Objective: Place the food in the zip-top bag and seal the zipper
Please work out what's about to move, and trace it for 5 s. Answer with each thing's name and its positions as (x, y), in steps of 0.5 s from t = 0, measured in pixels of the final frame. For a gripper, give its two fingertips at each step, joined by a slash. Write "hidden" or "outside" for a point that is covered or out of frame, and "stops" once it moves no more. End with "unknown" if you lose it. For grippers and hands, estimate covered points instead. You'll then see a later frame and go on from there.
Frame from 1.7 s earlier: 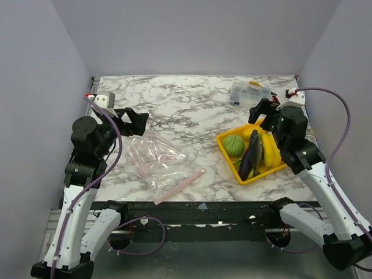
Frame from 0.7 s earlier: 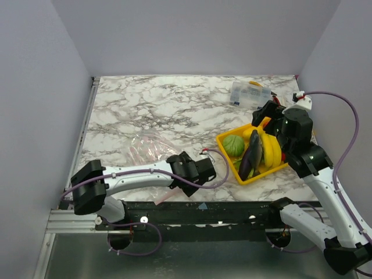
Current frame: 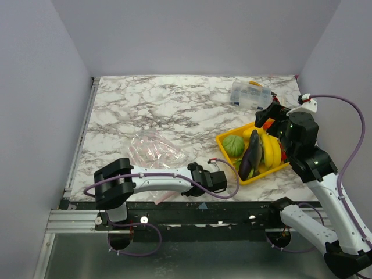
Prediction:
clear zip-top bag: (163, 167) (161, 163) (161, 160) (162, 156) (163, 152) (163, 149) (162, 146) (158, 141) stops
grey toy fish: (255, 152) (255, 152) (255, 152) (255, 152) (255, 152) (255, 152) (255, 152) (255, 152) (255, 152) (255, 152) (251, 142)
robot's left gripper: (177, 178)/(182, 185) (179, 181)/(180, 181) (179, 159)/(179, 159) (179, 151)/(179, 151) (181, 150)/(181, 150) (177, 147)/(182, 149) (159, 134)/(159, 134) (161, 129)/(161, 129) (163, 132)/(163, 132) stops
robot's right gripper: (259, 112)/(279, 120) (259, 112)/(279, 120) (250, 119)/(270, 125) (196, 143)/(207, 144) (188, 145)/(191, 145) (185, 144)/(185, 144) (193, 141)/(193, 141) (185, 135)/(194, 136) (219, 138)/(240, 143) (246, 143)/(263, 149) (258, 143)/(261, 144)

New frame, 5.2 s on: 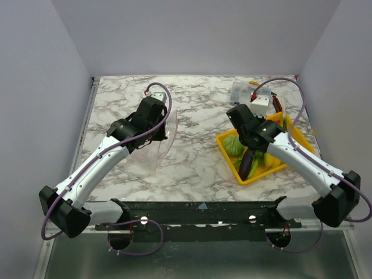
clear zip-top bag: (155, 139) (154, 139) (152, 137) (150, 133) (149, 125) (154, 140) (160, 161) (153, 145) (152, 154) stops
grey toy fish: (249, 135) (203, 119) (176, 108) (170, 113) (160, 126) (164, 133) (173, 137) (176, 140) (175, 152) (175, 157) (174, 157)
robot's left gripper: (164, 133)/(164, 133) (167, 131)/(167, 131) (166, 127)/(166, 127) (163, 122)/(163, 122) (159, 118)/(159, 118) (160, 119)/(160, 119) (168, 126)/(168, 126) (168, 129)/(168, 129) (173, 134)/(173, 134) (175, 146)/(175, 146) (175, 146)/(176, 146)
robot's right gripper: (252, 127)/(256, 128) (200, 100)/(204, 100) (174, 106)/(178, 105) (170, 111)/(175, 110) (157, 125)/(171, 124) (164, 120)/(174, 119) (164, 119)/(168, 118) (183, 133)/(198, 132) (196, 139)/(209, 144) (190, 142)/(202, 149) (185, 144)/(193, 149)

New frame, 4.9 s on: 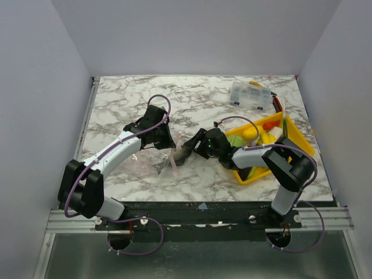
clear zip-top bag: (151, 157) (152, 155) (171, 137) (171, 136) (173, 135) (172, 122) (163, 127) (166, 135) stops
grey toy fish: (175, 158) (171, 153) (173, 137) (172, 144) (172, 147) (177, 138) (164, 136) (162, 147) stops
purple eggplant: (248, 161) (248, 161) (248, 161) (248, 161) (248, 161) (248, 161) (248, 161) (247, 158) (250, 145) (228, 119) (189, 107)
robot's left gripper: (175, 146)/(176, 146) (175, 144)/(175, 144) (181, 126)/(181, 126) (187, 127)/(187, 127) (184, 122)/(184, 122) (167, 111)/(167, 110) (160, 114)/(160, 114) (171, 122)/(171, 121) stops
robot's right gripper: (185, 144)/(194, 149) (185, 143)/(185, 143) (194, 124)/(194, 124) (188, 134)/(188, 134) (180, 126)/(198, 127) (241, 116)/(257, 122) (249, 138)/(261, 143) (248, 141)/(257, 144) (256, 136)/(257, 137) (237, 96)/(239, 97) (181, 85)/(183, 85)

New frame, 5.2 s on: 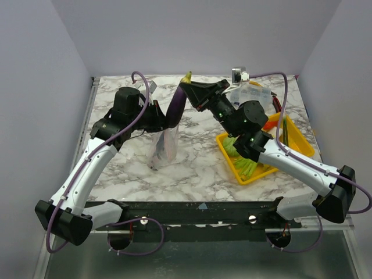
clear zip-top bag: (165, 136) (170, 134) (173, 133) (171, 134) stops
grey toy fish: (161, 149) (167, 150) stops
purple eggplant: (177, 103) (177, 118) (174, 131) (171, 141) stops
orange carrot: (271, 124) (271, 124) (271, 124) hidden hidden hidden (271, 124) (271, 124) (268, 119) (241, 102) (188, 109)
robot's left gripper: (172, 124)/(172, 124) (168, 118)/(168, 118) (168, 116)/(168, 116) (168, 116)/(168, 116) (167, 116)/(167, 116) (167, 118)/(167, 118) stops
robot's right gripper: (182, 83)/(184, 82) (178, 101)/(180, 100) (168, 109)/(176, 110) (179, 106)/(195, 106) (247, 124)/(258, 128) (253, 120)/(266, 132) (264, 119)/(277, 129) (266, 121)/(272, 125) (275, 120)/(276, 120) (247, 104)/(248, 104) (194, 111)/(195, 111)

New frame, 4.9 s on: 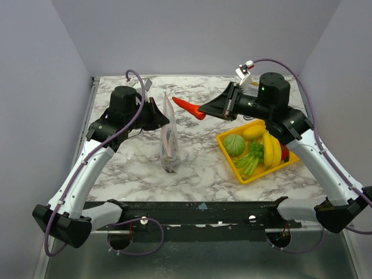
orange carrot: (189, 108) (181, 113) (173, 115) (169, 112) (169, 121) (167, 138) (165, 143) stops
robot's left gripper: (169, 120)/(169, 120) (169, 120)/(169, 120) (169, 120)/(169, 120) (167, 121)/(167, 121) (165, 120)/(165, 120) (162, 118)/(162, 118) (162, 118)/(162, 118) (162, 118)/(162, 118) stops
robot's right gripper: (200, 110)/(201, 110) (188, 115)/(189, 116) (178, 119)/(179, 120) (169, 117)/(171, 117) (170, 119)/(174, 118) (165, 119)/(179, 117) (222, 113)/(235, 115) (259, 137)/(267, 143) (252, 143)/(260, 153) (256, 147)/(264, 159) (261, 143)/(265, 149)

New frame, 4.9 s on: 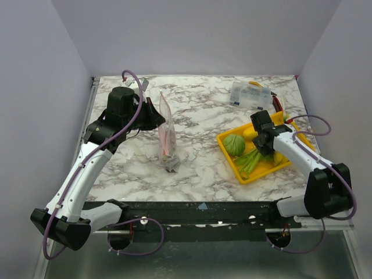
green grapes: (264, 151) (233, 132) (203, 113) (180, 94) (172, 102) (168, 111) (169, 111) (168, 115) (171, 131) (172, 139) (172, 139)
robot's right gripper: (260, 145)/(264, 151) (253, 133)/(258, 137) (211, 109)/(215, 111) (179, 97)/(179, 97) (167, 103)/(167, 103) (167, 114)/(168, 115) (169, 115)/(173, 115) (166, 122)/(174, 121) (180, 116)/(192, 115) (217, 120)/(232, 122) (269, 134)/(281, 143)

